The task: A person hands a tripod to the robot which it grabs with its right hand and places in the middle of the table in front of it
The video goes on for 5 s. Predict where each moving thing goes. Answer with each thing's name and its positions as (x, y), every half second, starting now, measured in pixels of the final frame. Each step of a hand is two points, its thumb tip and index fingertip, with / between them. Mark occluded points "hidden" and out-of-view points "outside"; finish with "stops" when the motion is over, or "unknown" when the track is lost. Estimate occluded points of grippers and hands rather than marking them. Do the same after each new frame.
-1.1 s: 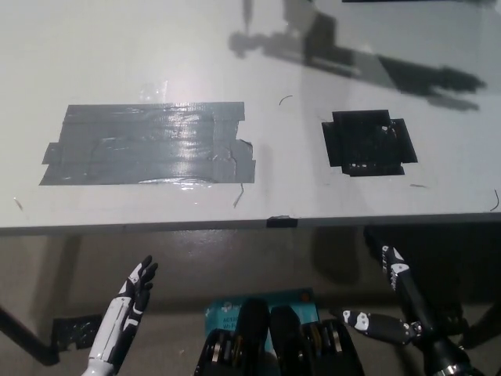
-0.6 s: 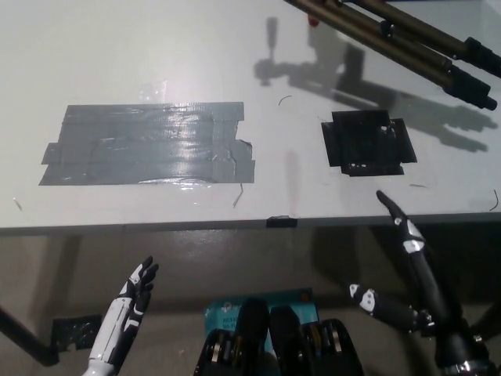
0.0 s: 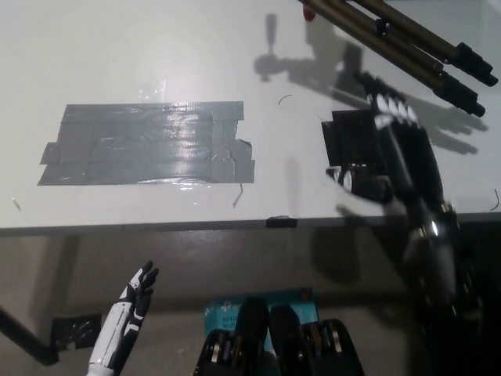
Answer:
folded bronze and black tripod: (362, 14) (360, 14) (371, 6) (361, 22) (356, 38) (342, 39) (331, 92) (345, 123) (345, 136) (345, 142) (344, 143)
left robot hand: (150, 290)/(151, 262) (151, 291)/(152, 262) (152, 290)/(152, 262) (152, 289)/(153, 261) (153, 288)/(154, 260) (156, 287)/(157, 258) (161, 290)/(161, 261) (161, 288)/(162, 259) (161, 288)/(162, 257) (161, 287)/(163, 252) (161, 286)/(163, 251)
right robot hand: (326, 171)/(357, 74) (359, 88)/(391, 0) (365, 72)/(394, 0) (359, 64)/(382, 4) (366, 70)/(375, 18) (356, 66)/(362, 11) (348, 122)/(338, 56) (350, 149)/(338, 84) (346, 157)/(330, 80) (347, 155)/(328, 60) (328, 252)/(333, 157)
human hand: (308, 18)/(298, 0) (308, 16)/(297, 0) (315, 13)/(305, 0) (305, 30)/(293, 4) (308, 55)/(293, 20) outside outside outside outside outside outside

